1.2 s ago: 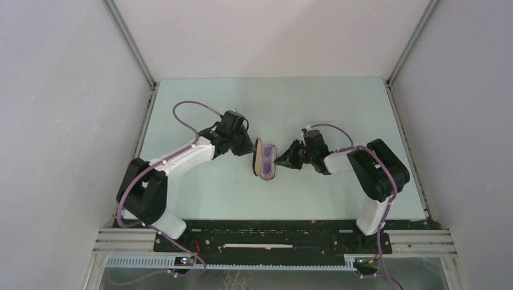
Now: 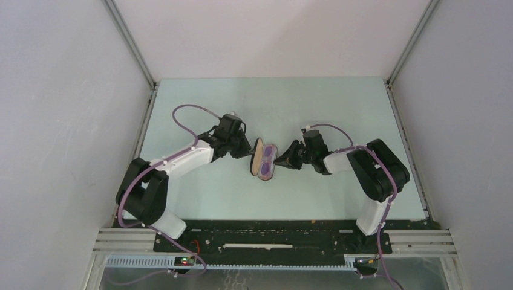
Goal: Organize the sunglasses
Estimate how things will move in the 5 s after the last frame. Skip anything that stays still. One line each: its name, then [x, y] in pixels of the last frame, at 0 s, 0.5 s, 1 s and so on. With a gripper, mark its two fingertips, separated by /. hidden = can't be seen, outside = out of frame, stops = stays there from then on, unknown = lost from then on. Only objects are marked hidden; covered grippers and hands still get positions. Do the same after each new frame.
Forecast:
robot's left gripper: [252, 152]/[253, 152] [255, 152]/[256, 152] [269, 158]/[269, 158] [268, 162]/[269, 162] [258, 164]/[264, 163] [249, 157]/[270, 156] [261, 158]/[281, 165] [258, 163]/[276, 170] [260, 164]/[272, 170] [256, 159]/[275, 166] [241, 133]/[264, 135]
robot's right gripper: [275, 162]/[275, 162] [275, 162]/[275, 162] [276, 162]/[276, 162] [275, 161]/[278, 163] [281, 156]/[285, 159] [293, 152]/[299, 156] [303, 153]/[310, 157] [303, 153]/[310, 158] [303, 153]/[310, 158] [304, 153]/[311, 158] [327, 128]/[338, 133]

